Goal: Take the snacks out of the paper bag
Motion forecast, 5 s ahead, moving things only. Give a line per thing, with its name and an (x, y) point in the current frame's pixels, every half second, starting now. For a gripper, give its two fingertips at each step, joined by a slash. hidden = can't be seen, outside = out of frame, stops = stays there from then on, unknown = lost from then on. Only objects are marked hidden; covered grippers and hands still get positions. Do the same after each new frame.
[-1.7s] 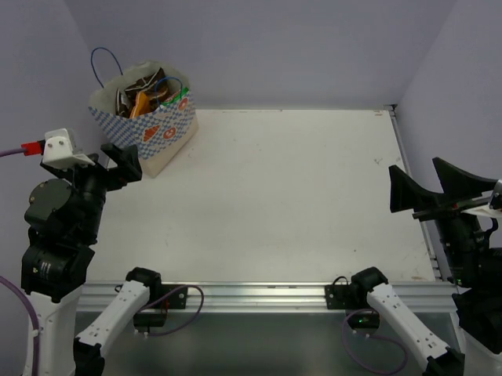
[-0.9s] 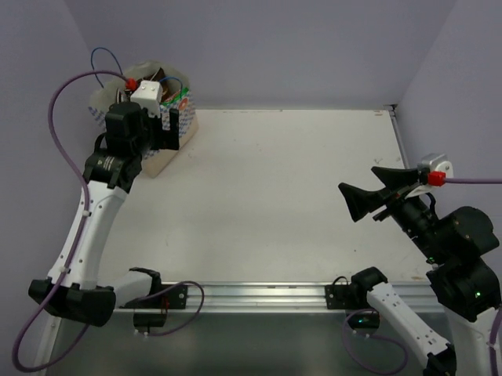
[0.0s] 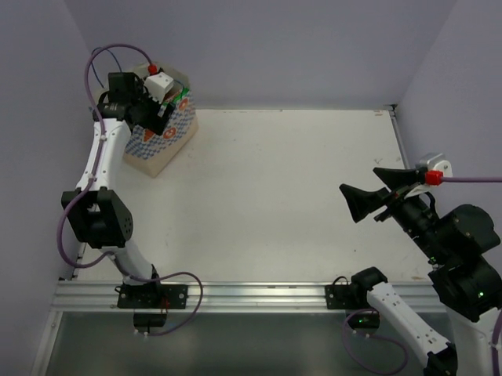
blue checkered paper bag: (145, 117) (148, 117) (150, 117) (173, 129) (221, 158) (255, 178) stops
brown chip bag: hidden hidden (154, 92) (175, 105) (222, 139) (254, 161) stops
green and white chip bag: (173, 106) (176, 107) (180, 108) (204, 123) (253, 156) (285, 179) stops
robot's left gripper: (145, 112)/(166, 125) (159, 111)/(174, 120) (178, 113)/(178, 113) (216, 135)/(216, 135) (276, 175)/(276, 175) (284, 180)/(301, 195) (276, 154)/(300, 175) (213, 128)/(244, 144) (190, 162)/(219, 170) (203, 159)/(217, 162) (206, 158)/(220, 160)
robot's right gripper: (342, 183)/(373, 167) (340, 182)/(372, 166) (340, 182)/(372, 166) (344, 188)/(376, 171) (346, 191)/(378, 173) (347, 190)/(379, 173) (349, 188)/(382, 170) (335, 165)/(365, 146) (275, 125)/(302, 117) (244, 157)/(269, 151) (241, 166)/(262, 163)

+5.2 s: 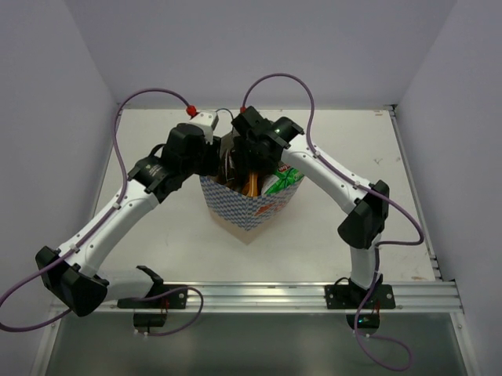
orange snack bag: (252, 179) (254, 180) (261, 158) (291, 118) (362, 111) (346, 111) (325, 126) (328, 144) stops
robot's left gripper: (206, 158)/(219, 162) (205, 161)/(218, 164) (202, 154)/(222, 159) (174, 128)/(207, 135) (140, 149)/(176, 147) (142, 176)/(175, 173) (153, 176)/(185, 175) (178, 158)/(208, 165) (240, 125)/(269, 139) (256, 134)/(280, 146) (254, 131)/(275, 145)
robot's right gripper: (245, 172)/(264, 168) (253, 168)/(254, 168) (261, 138)/(262, 138) (294, 95)/(295, 95) (383, 71)/(383, 72) (351, 97)/(351, 97) (341, 113)/(342, 113) (347, 140)/(361, 157) (369, 128)/(390, 147) (353, 156)/(375, 168) (345, 168)/(367, 177)

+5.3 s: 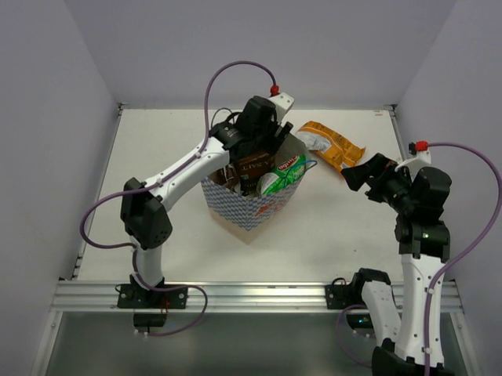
brown chip bag: (253, 161) (254, 161) (253, 158) (249, 114) (212, 53) (174, 73) (184, 116) (188, 139) stops
robot's left gripper: (256, 127)/(276, 142) (265, 135)/(275, 143) (268, 138)/(268, 138) (252, 88)/(252, 88) (185, 16)/(185, 16) (146, 37)/(146, 37) (187, 86)/(187, 86) (154, 143)/(172, 130) (144, 118)/(171, 109) (211, 124)/(242, 124) (226, 157)/(256, 159)
robot's right gripper: (344, 170)/(366, 178) (343, 171)/(365, 179) (341, 172)/(363, 179) (340, 173)/(362, 180) (336, 175)/(358, 181) (330, 178)/(352, 181) (329, 179)/(352, 182) (328, 179)/(351, 182) (328, 183)/(350, 185) (323, 187)/(346, 188) (321, 190)/(344, 190)

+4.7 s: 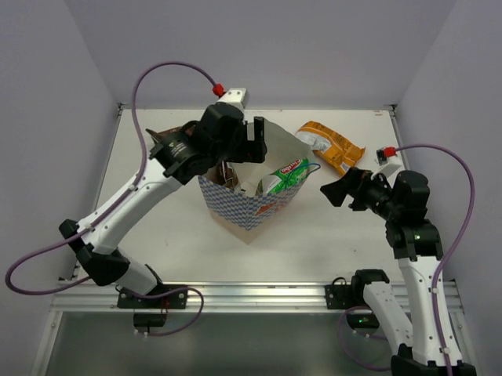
brown chip bag: (229, 177) (229, 177) (229, 177) (231, 173) (239, 157) (243, 130) (214, 59) (192, 87) (189, 148) (182, 191) (177, 200)
robot's left gripper: (235, 147)/(265, 149) (218, 162)/(248, 164) (217, 173)/(245, 177) (221, 176)/(233, 178) (235, 156)/(235, 156) (242, 118)/(242, 118) (189, 37)/(189, 37) (160, 37)/(160, 37) (177, 128)/(177, 128) (163, 178)/(163, 178) (132, 203)/(157, 190)

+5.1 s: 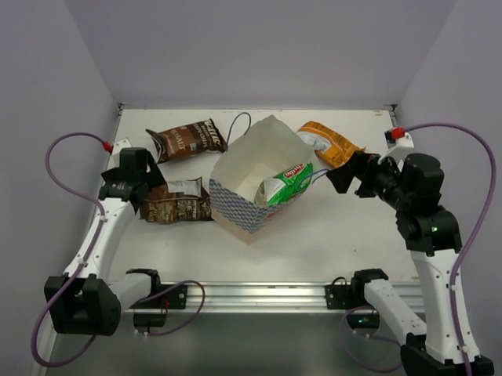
blue checkered paper bag: (260, 178) (260, 178) (260, 178) (260, 178) (261, 179) (260, 179) (251, 170) (252, 166) (253, 165) (244, 157) (248, 153)
green and white chip bag: (283, 186) (283, 186) (283, 186) (283, 187) (283, 190) (280, 189) (275, 129) (346, 92) (329, 175) (304, 195) (308, 199)
robot's left gripper: (127, 192)/(153, 179) (155, 140)/(184, 136) (200, 149)/(225, 156) (212, 157)/(227, 164) (218, 160)/(222, 162) (219, 161)/(221, 162) (218, 160)/(218, 161) (217, 158)/(217, 158) (215, 154)/(215, 154) (213, 150)/(214, 150) (221, 146)/(221, 146)
robot's right gripper: (329, 173)/(356, 173) (305, 146)/(336, 140) (273, 167)/(305, 166) (275, 172)/(307, 176) (280, 185)/(308, 189) (286, 177)/(287, 177) (286, 122)/(287, 122) (390, 102)/(391, 102) (347, 179)/(348, 179) (317, 198)/(317, 198) (322, 207)/(337, 215)

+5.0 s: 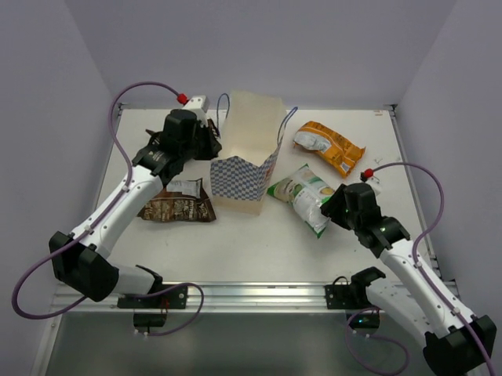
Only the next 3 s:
blue checkered paper bag: (248, 153) (250, 136) (262, 126) (268, 121) stops
robot's left gripper: (220, 147)/(220, 147) (220, 129)/(220, 129) (235, 127)/(235, 127) (229, 118)/(246, 115) (179, 97)/(209, 93) (92, 143)/(131, 137) (77, 167)/(117, 158)
robot's right gripper: (322, 206)/(334, 213) (325, 201)/(350, 214) (322, 199)/(349, 209) (322, 198)/(349, 207) (356, 170)/(387, 176) (405, 174)/(445, 178) (414, 175)/(456, 179)

